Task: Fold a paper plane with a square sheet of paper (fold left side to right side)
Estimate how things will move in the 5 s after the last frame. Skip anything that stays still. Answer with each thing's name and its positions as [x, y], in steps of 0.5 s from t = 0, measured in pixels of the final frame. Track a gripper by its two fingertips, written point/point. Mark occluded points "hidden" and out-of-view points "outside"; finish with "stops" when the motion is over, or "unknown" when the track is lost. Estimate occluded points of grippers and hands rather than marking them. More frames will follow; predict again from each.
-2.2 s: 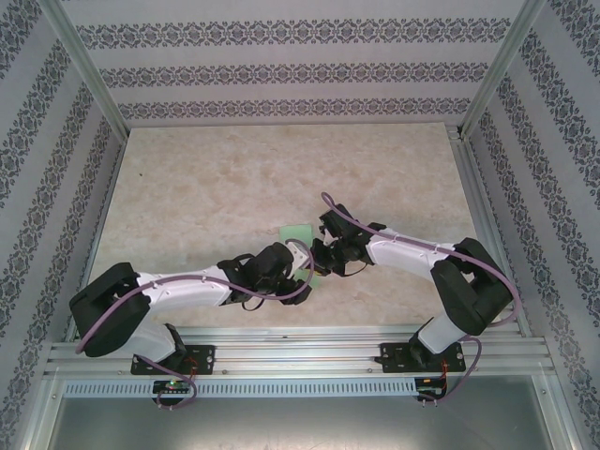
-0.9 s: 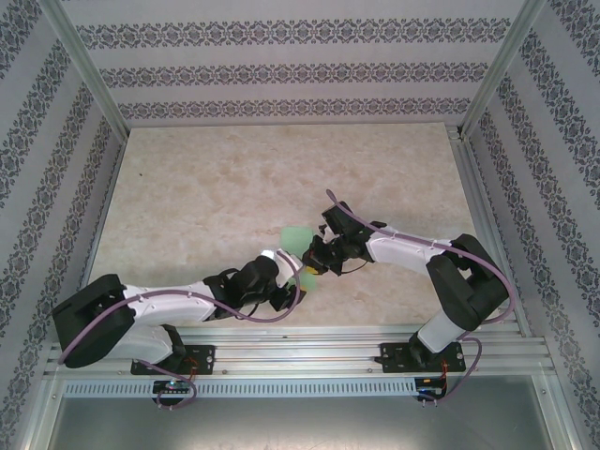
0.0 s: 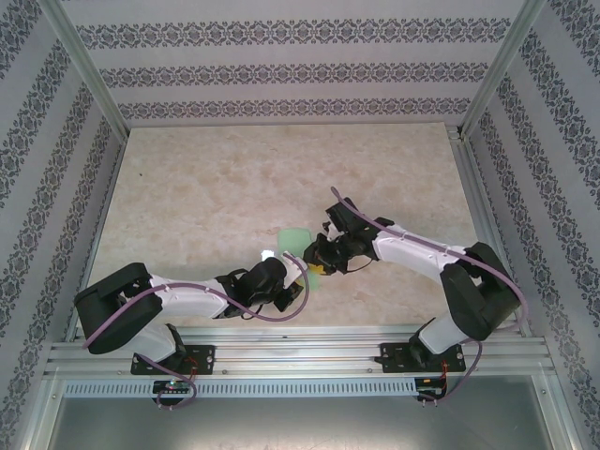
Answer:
robot's left gripper: [298, 284]/[300, 286] [293, 282]/[294, 283] [293, 284]/[295, 286] [294, 279]/[303, 288] [299, 274]/[314, 289] [303, 276]/[307, 280] [297, 275]/[299, 276] [293, 274]/[294, 275] [290, 269]/[291, 270] [288, 266]/[289, 267] [285, 266]/[287, 267]
robot's right gripper: [303, 265]/[309, 269] [317, 264]/[325, 269] [306, 255]/[314, 262] [300, 252]/[307, 258] [299, 251]/[306, 257] [298, 251]/[305, 257] [301, 248]/[310, 255] [314, 271]/[317, 273] [312, 283]/[314, 284] stops

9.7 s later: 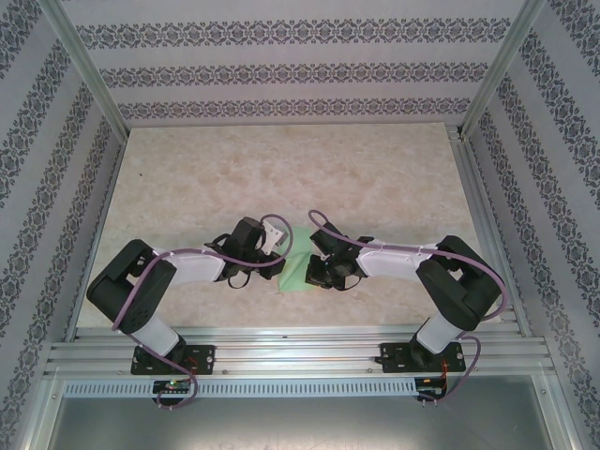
robot's left gripper: [283, 264]/[284, 264] [283, 265]/[283, 266] [283, 265]/[284, 265] [284, 264]/[284, 264] [284, 264]/[284, 264] [284, 264]/[285, 264] [286, 263]/[286, 264] [287, 263]/[287, 263] [281, 255]/[286, 258] [281, 273]/[283, 274] [293, 282]/[295, 282]
robot's right gripper: [309, 283]/[311, 284] [309, 283]/[311, 284] [309, 283]/[311, 284] [309, 278]/[313, 279] [296, 263]/[297, 263] [292, 263]/[292, 263] [294, 266]/[295, 267] stops

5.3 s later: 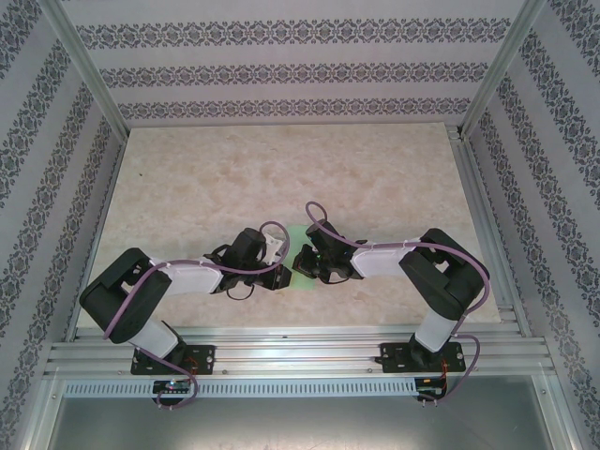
green paper sheet: [298, 257] [298, 257] [299, 257] [299, 257] [299, 257] [310, 252] [320, 247] [322, 246] stops
robot's left gripper: [290, 279]/[292, 279] [288, 280]/[290, 281] [288, 280]/[289, 281] [289, 280]/[290, 281] [289, 280]/[291, 281] [290, 280]/[291, 280] [290, 280]/[291, 281] [310, 267]/[310, 267] stops
robot's right gripper: [294, 269]/[295, 270] [294, 269]/[295, 270] [298, 268]/[300, 268] [298, 264]/[299, 265] [292, 270]/[293, 270] [300, 268]/[301, 268] [320, 257]/[321, 257] [319, 258]/[320, 258] [318, 258]/[319, 258] [318, 257]/[320, 258] [324, 255]/[325, 256]

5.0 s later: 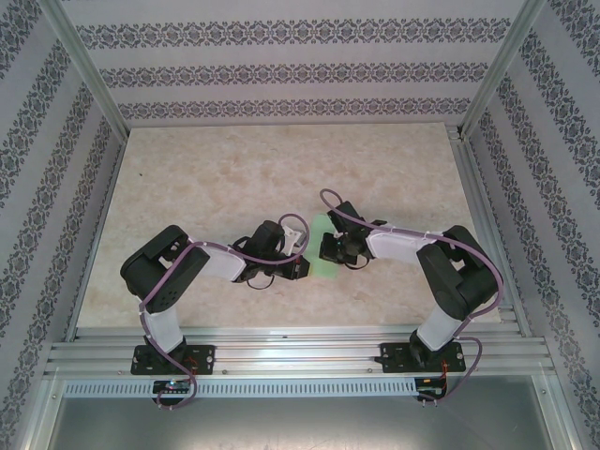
robot's right gripper: [323, 256]/[325, 256] [336, 248]/[338, 249] [329, 252]/[330, 252] [324, 255]/[325, 256] [325, 242]/[327, 243] [317, 256]/[319, 257] [317, 256]/[318, 256] [321, 254]/[323, 254] [332, 251]/[333, 252] [340, 248]/[341, 249] [348, 241]/[350, 241]

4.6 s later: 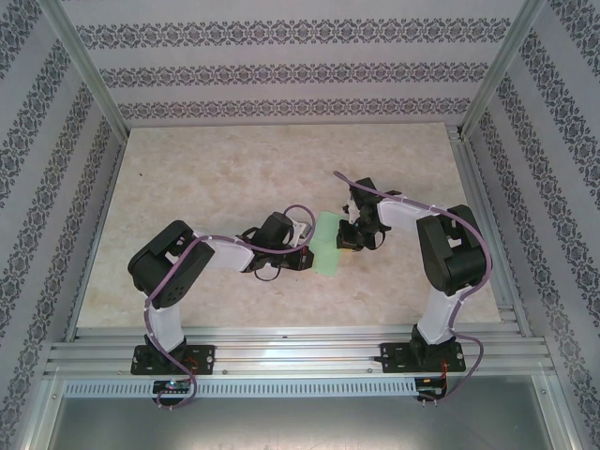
robot's left gripper: [312, 262]/[312, 262] [313, 263]/[313, 263] [312, 263]/[312, 263] [301, 266]/[301, 266] [280, 271]/[283, 271] [298, 250]/[308, 251] [314, 247]/[317, 247] [317, 241]/[317, 241] [315, 242]/[315, 242] [315, 242]/[315, 242] [312, 246]/[313, 246]
robot's right gripper: [340, 248]/[342, 249] [337, 238]/[339, 239] [322, 254]/[324, 254] [322, 254]/[324, 254] [323, 248]/[329, 249] [347, 244]/[359, 247] [362, 262]/[376, 267] [346, 252]/[356, 261] [332, 241]/[339, 250] [327, 231]/[330, 238] [326, 234]/[328, 237]

